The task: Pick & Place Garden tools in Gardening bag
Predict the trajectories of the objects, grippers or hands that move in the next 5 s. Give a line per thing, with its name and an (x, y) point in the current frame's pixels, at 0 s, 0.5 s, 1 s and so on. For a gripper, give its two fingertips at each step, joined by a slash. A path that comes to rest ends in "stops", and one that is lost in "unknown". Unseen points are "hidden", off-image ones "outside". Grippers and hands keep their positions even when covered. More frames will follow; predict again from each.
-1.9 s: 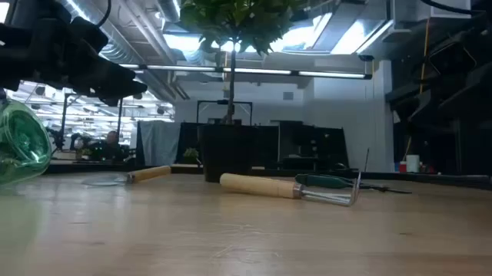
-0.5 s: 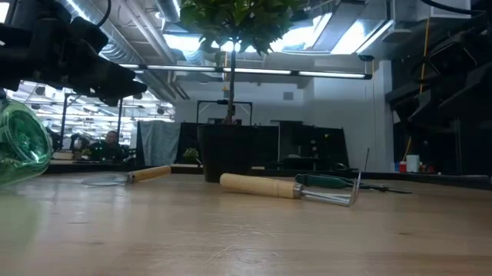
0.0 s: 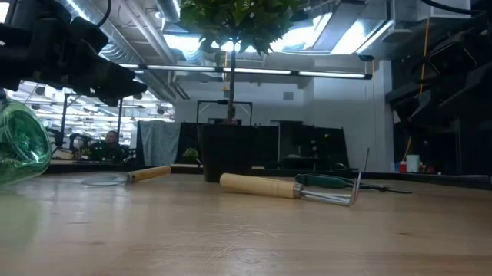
robot's right gripper: (444, 109)/(417, 119) (439, 108)/(413, 118) (436, 102)/(410, 112) (407, 96)/(391, 108) (423, 60)/(407, 81) outside outside outside outside outside outside

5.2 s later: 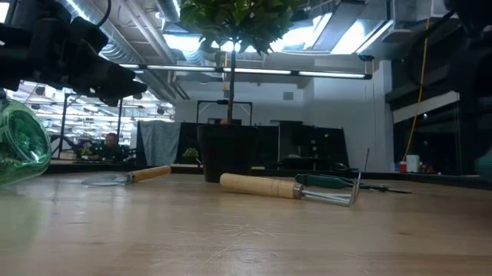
beige and green canvas gardening bag: (487, 164) (458, 157) (430, 150) (415, 143) (404, 137) (394, 138) (375, 135) (343, 118) (317, 107) (317, 118) (313, 122)
hand rake with wooden handle: (286, 189) (274, 188) (262, 187) (251, 186) (237, 186) (236, 186) (240, 186) (257, 188) (271, 189) (269, 189) (261, 189)
robot's right gripper: outside outside (429, 102)/(429, 102) (403, 91)/(403, 91) (389, 78)/(389, 78) (380, 70)/(380, 70) (358, 72)/(358, 72) (339, 67)/(339, 67) (333, 58)/(333, 58) (327, 79)/(327, 79) (331, 81)/(330, 81)

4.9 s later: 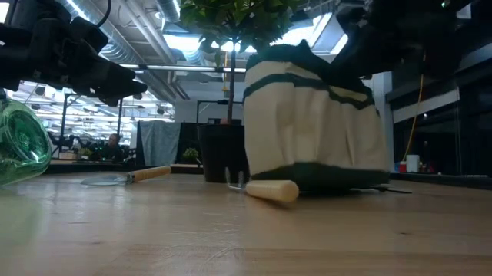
hand rake with wooden handle: (265, 189) (250, 189) stops
robot's right gripper: (326, 80)/(326, 79) (331, 71)/(327, 76) (352, 6)/(340, 31) outside outside outside outside/(399, 17) (361, 53)/(361, 69) (358, 83)/(356, 91) (359, 99)/(358, 104) (375, 102)/(375, 103)

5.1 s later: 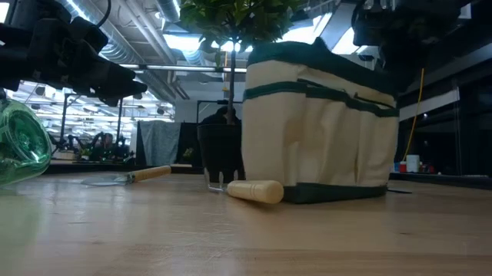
beige and green canvas gardening bag: (317, 123) (373, 123) (408, 131) (411, 133) stops
robot's right gripper: (378, 101)/(378, 101) (421, 93)/(421, 93) (431, 95)/(431, 95) (420, 91)/(420, 91) (415, 96)/(415, 96) (407, 104)/(409, 104) (398, 103)/(406, 105) (357, 73)/(365, 87) (331, 70)/(335, 91) (338, 43)/(335, 72) outside

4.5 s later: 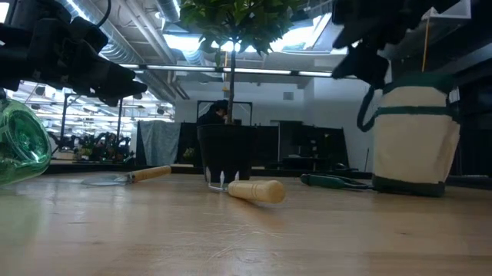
beige and green canvas gardening bag: (414, 133) (413, 135) (412, 136) (411, 139) (410, 142) (412, 143) (414, 142) (414, 141) (417, 140) (422, 143) (422, 143)
robot's right gripper: (338, 43)/(335, 72) outside (445, 52)/(414, 88) (423, 130)/(420, 135) (443, 144)/(442, 142) (419, 133)/(420, 137) (410, 126)/(410, 132) (389, 107)/(389, 119) (422, 134)/(417, 136) (425, 117)/(422, 115) (384, 58)/(380, 67)

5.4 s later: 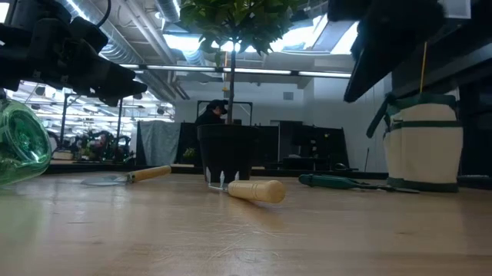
green-handled pruning shears: (348, 184) (348, 184) (349, 184) (349, 183) (352, 177) (361, 145) (371, 113) (375, 63) (370, 37) (380, 34) (391, 29)
robot's right gripper: (350, 100)/(348, 100) (327, 139)/(327, 134) (335, 169)/(333, 161) (333, 186)/(333, 179) (334, 187)/(334, 185) (348, 186)/(347, 185) (350, 124)/(349, 125) (363, 42)/(361, 44) (346, 17)/(346, 19) (372, 13)/(371, 15) (385, 17)/(385, 18)

